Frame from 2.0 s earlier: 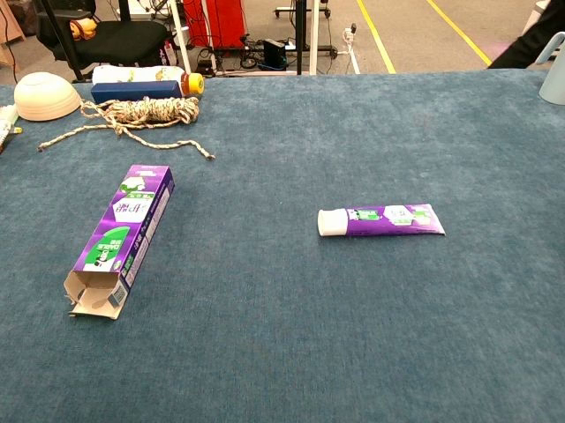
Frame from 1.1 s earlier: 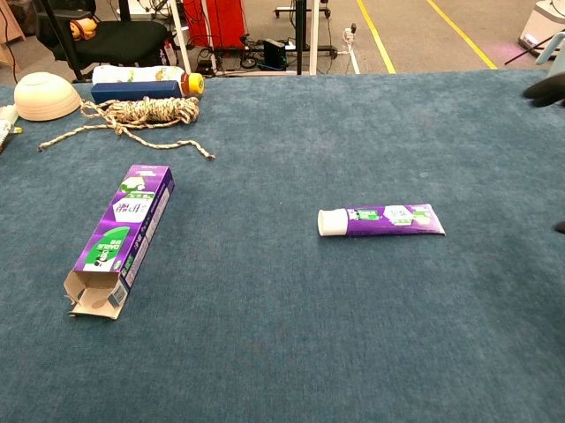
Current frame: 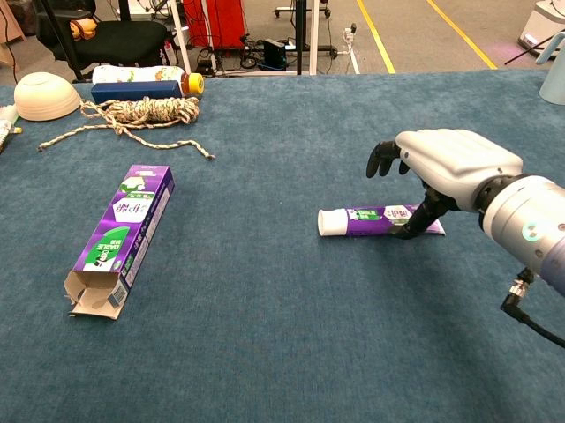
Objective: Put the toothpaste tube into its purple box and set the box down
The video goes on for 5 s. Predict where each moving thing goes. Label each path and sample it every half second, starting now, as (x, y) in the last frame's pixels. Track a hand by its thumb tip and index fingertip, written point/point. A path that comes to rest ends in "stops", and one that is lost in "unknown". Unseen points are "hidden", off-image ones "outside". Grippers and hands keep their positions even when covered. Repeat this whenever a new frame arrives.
purple toothpaste tube: (380, 220) (380, 220) (380, 220) (380, 219) (375, 207) (388, 176) (409, 150) (424, 137) (434, 130) (434, 133) (438, 135)
left robot hand: outside outside outside outside outside outside (15, 126)/(91, 93) (90, 204)/(186, 183) (105, 212)/(193, 202) (83, 206)/(181, 189) (98, 218)/(184, 204)
right robot hand: (391, 232)/(369, 175) (388, 239)/(373, 191) (390, 243)/(379, 204) (385, 232)/(381, 206) (379, 219)/(379, 194) (394, 189)/(393, 162) (416, 163)/(414, 135) (429, 151)/(430, 123) (439, 143)/(439, 116) (440, 146)/(440, 118) (443, 147)/(443, 120)

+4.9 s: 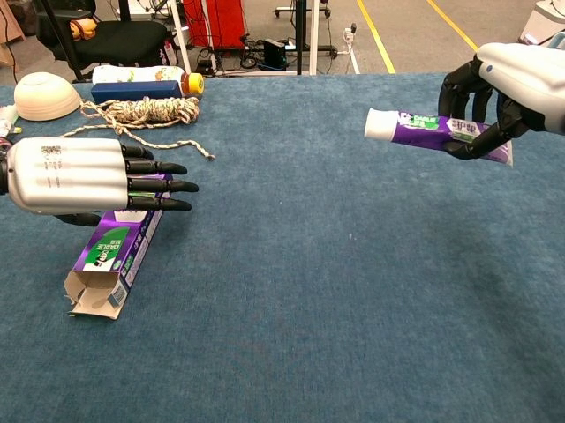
purple toothpaste tube: (438, 135) (436, 133) (418, 130) (380, 120) (344, 105) (321, 93) (302, 95) (295, 102) (310, 104) (318, 109) (321, 117)
purple toothpaste box: (124, 232) (113, 217) (87, 166) (100, 122) (136, 116) (167, 119) (191, 120) (207, 121) (202, 119) (203, 118) (208, 122)
left robot hand: (101, 220)/(192, 207) (88, 209)/(154, 190) (56, 171)/(111, 138) (72, 135)/(115, 94) (112, 130)/(145, 84) (144, 134)/(170, 87) (169, 136)/(193, 87) (186, 137)/(210, 85) (183, 133)/(207, 85) (185, 135)/(208, 85) (188, 137)/(212, 89)
right robot hand: (443, 147)/(443, 120) (442, 146)/(442, 118) (424, 143)/(424, 114) (386, 134)/(385, 102) (350, 119)/(348, 87) (328, 108)/(325, 75) (309, 109)/(305, 76) (301, 115)/(297, 83) (316, 117)/(312, 86) (324, 123)/(320, 92) (326, 130)/(321, 100)

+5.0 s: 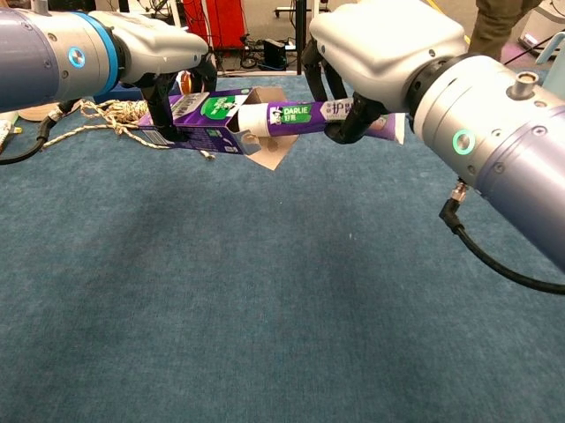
purple toothpaste tube: (321, 117) (325, 115) (315, 116) (308, 108) (307, 76) (320, 37) (335, 18) hidden hidden hidden hidden
purple toothpaste box: (208, 122) (225, 133) (236, 131) (247, 130) (266, 126) (290, 106) (302, 83) (294, 86) (266, 112) (245, 160) (254, 177)
left robot hand: (188, 137)/(212, 89) (205, 150)/(227, 100) (219, 148)/(237, 99) (232, 149)/(248, 99) (252, 151)/(264, 97) (277, 136)/(281, 81) (289, 113)/(288, 59) (281, 113)/(282, 60) (250, 136)/(258, 86) (225, 163)/(246, 100) (197, 138)/(227, 43)
right robot hand: (326, 130)/(321, 100) (335, 130)/(323, 100) (320, 132)/(307, 99) (308, 126)/(296, 93) (317, 91)/(302, 58) (328, 60)/(311, 26) outside outside outside (475, 38)/(481, 0) (493, 57)/(509, 0)

